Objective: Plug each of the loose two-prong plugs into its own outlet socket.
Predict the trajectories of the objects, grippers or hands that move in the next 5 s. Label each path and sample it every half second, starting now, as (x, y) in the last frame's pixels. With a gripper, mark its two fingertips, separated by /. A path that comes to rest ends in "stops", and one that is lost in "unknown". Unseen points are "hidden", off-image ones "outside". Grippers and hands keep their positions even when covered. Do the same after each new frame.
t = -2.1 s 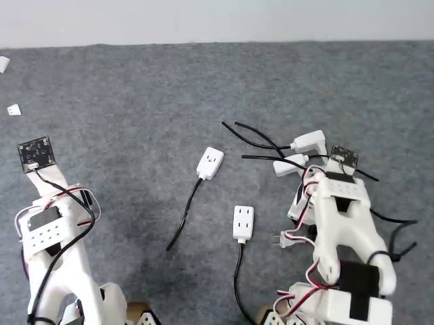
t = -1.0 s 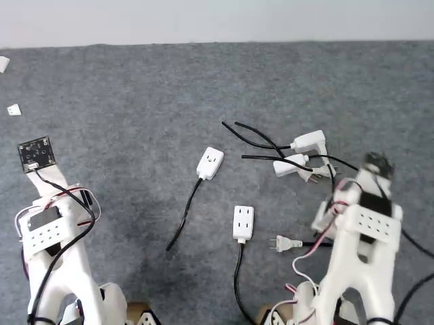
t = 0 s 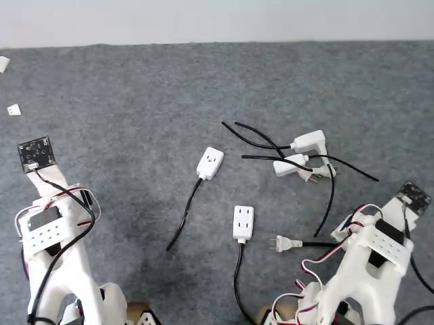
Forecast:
white two-prong plug with black cord: (314, 244) (314, 244) (314, 244) (314, 244) (314, 243) (314, 243) (314, 243) (314, 243) (317, 262) (315, 233) (316, 222)
right gripper: (351, 251)/(343, 240) (349, 248)/(344, 242) (349, 248)/(344, 242) (349, 248)/(344, 242) (347, 248)/(342, 241) (355, 252)/(347, 239) (359, 252)/(352, 238) (360, 249)/(354, 238) (360, 248)/(356, 242) (348, 206)/(342, 201) (345, 192)/(339, 187)

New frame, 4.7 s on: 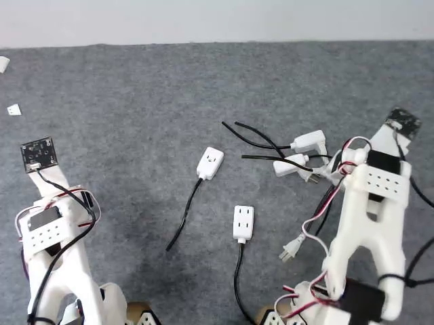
white two-prong plug with black cord: (314, 221) (317, 223) (317, 223) (317, 223) (317, 223) (316, 222) (303, 211) stops
right gripper: (342, 189)/(337, 184) (346, 194)/(340, 189) (350, 209)/(338, 202) (323, 233)/(307, 229) (316, 235)/(302, 230) (312, 232)/(303, 229) (298, 223)/(290, 221) (296, 221)/(288, 220) (299, 222)/(290, 221) (308, 223)/(292, 220) (304, 218)/(289, 216)

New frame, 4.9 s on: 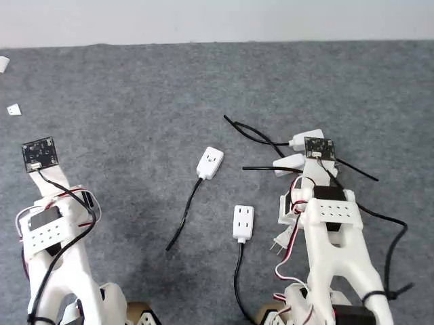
white two-prong plug with black cord: (302, 213) (297, 208) (291, 202) (277, 196) (234, 189) (191, 181) (185, 204) (188, 210) (201, 218) (210, 223) (210, 223)
left gripper: (74, 218)/(82, 215) (74, 218)/(82, 215) (74, 218)/(82, 215) (77, 218)/(85, 216) (92, 218)/(100, 218) (107, 218)/(115, 221) (112, 223)/(118, 229) (114, 226)/(120, 232) (109, 225)/(116, 231) stops
right gripper: (305, 218)/(290, 216) (299, 216)/(286, 215) (293, 214)/(282, 214) (280, 212)/(272, 212) (244, 207)/(236, 210) (207, 203)/(201, 208) (189, 202)/(182, 207) (189, 201)/(182, 206) (206, 196)/(195, 202) (217, 204)/(203, 211) (219, 223)/(204, 231)

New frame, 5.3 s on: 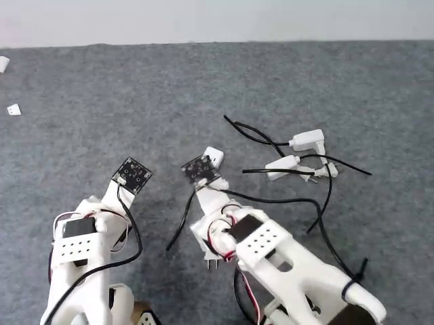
white two-prong plug with black cord: (210, 223) (212, 223) (213, 222) (213, 222) (214, 222) (218, 219) (223, 208) (263, 218) (311, 226) (341, 228) (346, 228)
right gripper: (220, 229)/(205, 236) (220, 228)/(206, 234) (220, 227)/(207, 232) (220, 227)/(208, 231) (220, 227)/(209, 231) (221, 229)/(213, 232) (228, 219)/(220, 221) (270, 228)/(262, 231) (316, 238)/(308, 240) (345, 241)/(337, 242) (350, 242)/(342, 242)

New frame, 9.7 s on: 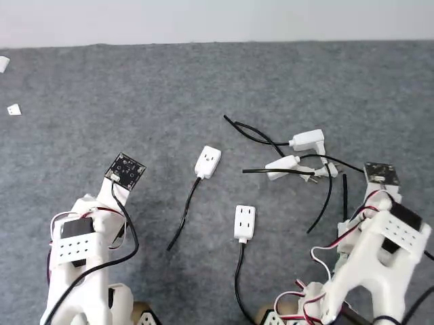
white two-prong plug with black cord: (344, 230) (344, 230) (344, 230) (344, 230) (344, 230) (349, 228) (294, 207) (231, 184) (198, 179) (182, 173) (193, 165)
left gripper: (104, 223)/(111, 227) (104, 223)/(111, 227) (104, 223)/(111, 227) (104, 223)/(111, 227) (104, 223)/(111, 227) (104, 223)/(111, 227) (110, 221)/(117, 226) (116, 220)/(123, 225) (114, 219)/(121, 225) stops
right gripper: (355, 245)/(340, 244) (353, 247)/(340, 246) (351, 249)/(339, 247) (351, 249)/(338, 248) (348, 250)/(339, 248) (352, 247)/(344, 245) (302, 225)/(295, 227) (246, 204)/(238, 208) (213, 197)/(206, 202) (197, 191)/(190, 195) (205, 184)/(197, 188)

